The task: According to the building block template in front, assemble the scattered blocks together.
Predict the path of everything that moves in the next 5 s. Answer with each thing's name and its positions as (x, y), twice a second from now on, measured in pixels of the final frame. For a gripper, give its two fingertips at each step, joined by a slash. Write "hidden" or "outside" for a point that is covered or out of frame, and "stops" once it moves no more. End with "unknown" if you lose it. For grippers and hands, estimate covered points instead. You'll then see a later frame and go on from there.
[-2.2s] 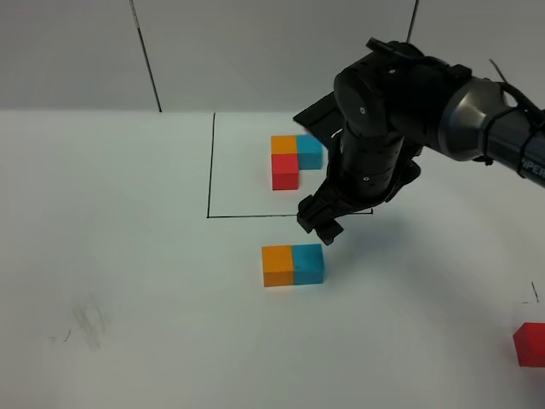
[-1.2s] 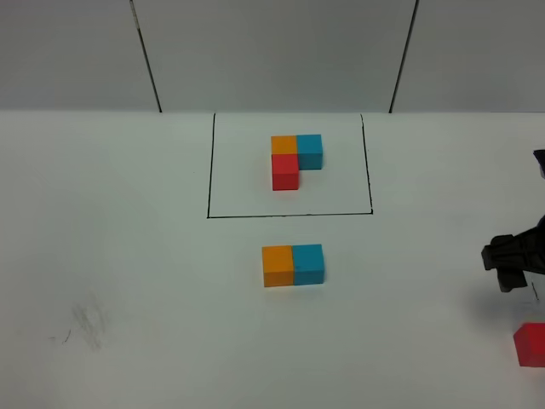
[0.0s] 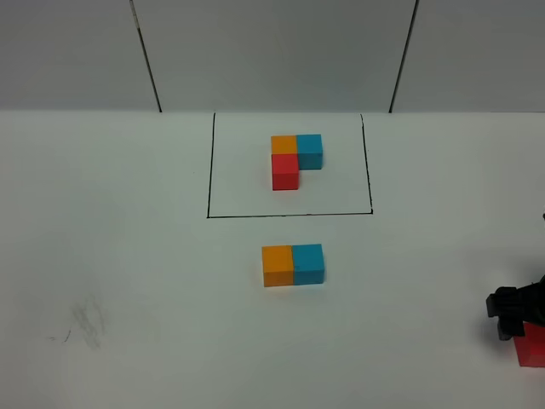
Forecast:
red block: (534, 344) (533, 344) (532, 344) (531, 343) (540, 334) (527, 327) (485, 310) (422, 292) (358, 290) (316, 290) (292, 295)
black robot gripper: (506, 339)/(543, 335) (508, 343)/(543, 340) (511, 348)/(543, 344) (513, 352)/(543, 349) (524, 342)/(543, 341) (508, 334)/(540, 335) (463, 315)/(509, 317) (399, 297)/(446, 298) (336, 296)/(381, 295) (295, 297)/(338, 295) (272, 303)/(312, 300)

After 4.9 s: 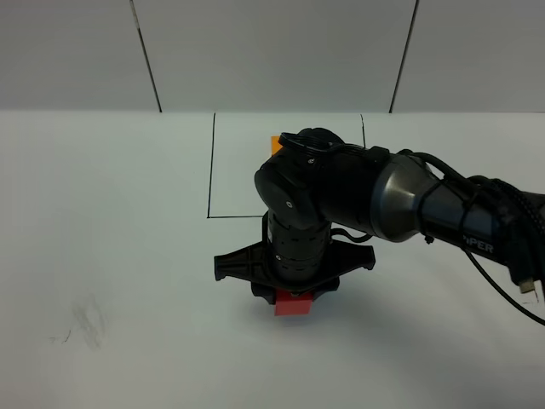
red block: (293, 294) (287, 302) (279, 296) (279, 289) (280, 294) (281, 298) (278, 294) stops
black robot gripper: (272, 302)/(313, 299) (268, 311)/(307, 307) (261, 304)/(299, 301) (260, 299)/(299, 294) (261, 303)/(300, 299) (262, 308)/(301, 303) (260, 304)/(298, 300) stops

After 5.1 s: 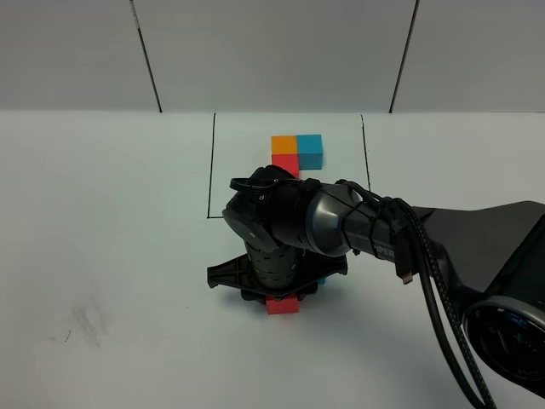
red block: (282, 293) (282, 293) (282, 293) (281, 292) (278, 289) (274, 285) stops
black robot gripper: (263, 303)/(301, 299) (263, 303)/(301, 299) (263, 303)/(301, 299) (262, 303)/(300, 298) (257, 299)/(306, 293) (251, 295)/(313, 286) (240, 277)/(318, 268) (303, 193)/(389, 182) (442, 111)/(533, 105) outside outside

